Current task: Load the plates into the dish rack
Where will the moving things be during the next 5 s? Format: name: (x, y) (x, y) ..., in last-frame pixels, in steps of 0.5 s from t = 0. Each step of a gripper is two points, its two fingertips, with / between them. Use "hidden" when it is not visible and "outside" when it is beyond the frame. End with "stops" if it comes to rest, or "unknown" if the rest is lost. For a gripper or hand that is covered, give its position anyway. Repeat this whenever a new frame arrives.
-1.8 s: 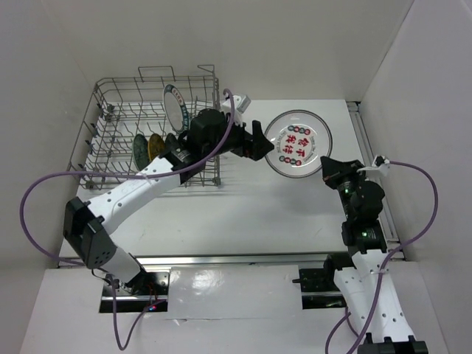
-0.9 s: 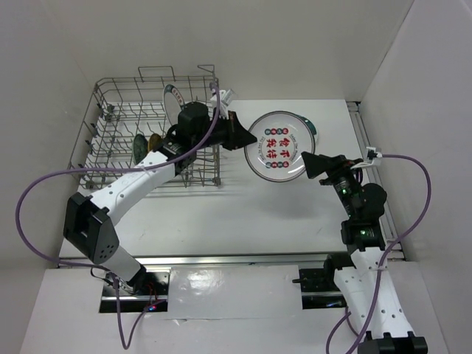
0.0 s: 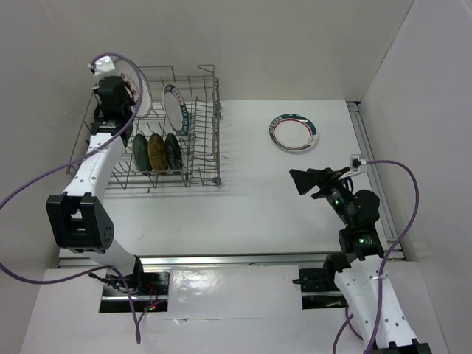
white plate with red characters: (133, 88) (145, 95) (150, 104) (153, 110) stops
white plate with green and red rim: (294, 133) (294, 133) (294, 133) (294, 133) (294, 133) (294, 133) (294, 133) (294, 133) (294, 131) (294, 128) (283, 127)
robot's left gripper: (115, 93)/(116, 93) (127, 95)/(128, 95) (133, 99)/(134, 99) (136, 103)/(149, 101) (118, 90)/(148, 80) (139, 135)/(166, 134) (137, 137)/(163, 137) (134, 137)/(160, 136) (131, 137)/(158, 134) (132, 138)/(159, 134) (142, 138)/(167, 137)
robot's right gripper: (291, 169)/(307, 168) (289, 170)/(305, 169) (289, 171)/(304, 171) (289, 169)/(305, 171) (301, 167)/(316, 180) (306, 148)/(318, 163) (308, 130)/(318, 145) (311, 134)/(316, 141) (312, 141)/(312, 141) (312, 152)/(312, 152) (315, 127)/(315, 127)

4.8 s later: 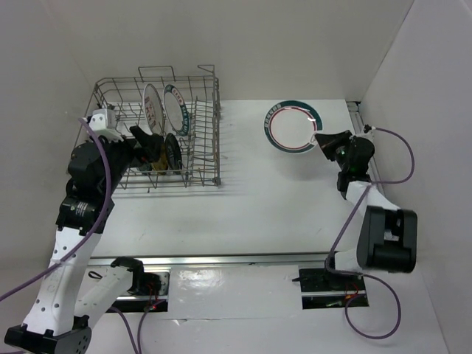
white plate with green and red rim: (294, 127) (261, 126) (238, 142) (230, 142) (191, 122) (145, 93) (99, 72) (97, 82) (123, 103) (126, 107) (129, 109)
robot's left gripper: (135, 139)/(161, 135) (160, 137)/(181, 140) (168, 138)/(188, 143) (180, 142)/(196, 147) (192, 145)/(192, 145) (159, 122)/(160, 122) (81, 84)/(82, 84) (84, 89)/(85, 89) (107, 111)/(108, 111) (112, 112)/(113, 112) (121, 116)/(121, 115)
robot's right gripper: (317, 135)/(317, 135) (291, 124)/(291, 124) (267, 132)/(267, 132) (260, 131)/(260, 131) (248, 135)/(248, 135) (254, 131)/(267, 127) (259, 166)/(271, 165) (263, 176)/(274, 173) stops

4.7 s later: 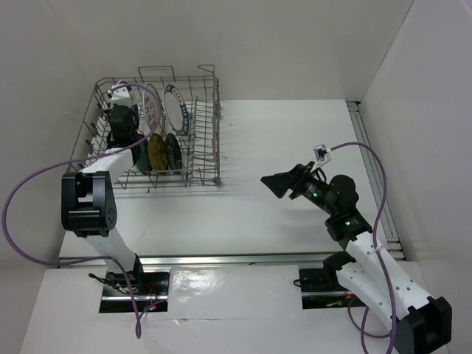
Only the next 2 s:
robot's left gripper: (114, 113)/(115, 112) (121, 116)/(122, 116) (112, 115)/(130, 111) (84, 102)/(109, 90) (64, 112)/(93, 94)
robot's right gripper: (262, 177)/(274, 174) (261, 178)/(273, 175) (261, 178)/(273, 176) (260, 179)/(273, 176) (272, 149)/(296, 148)

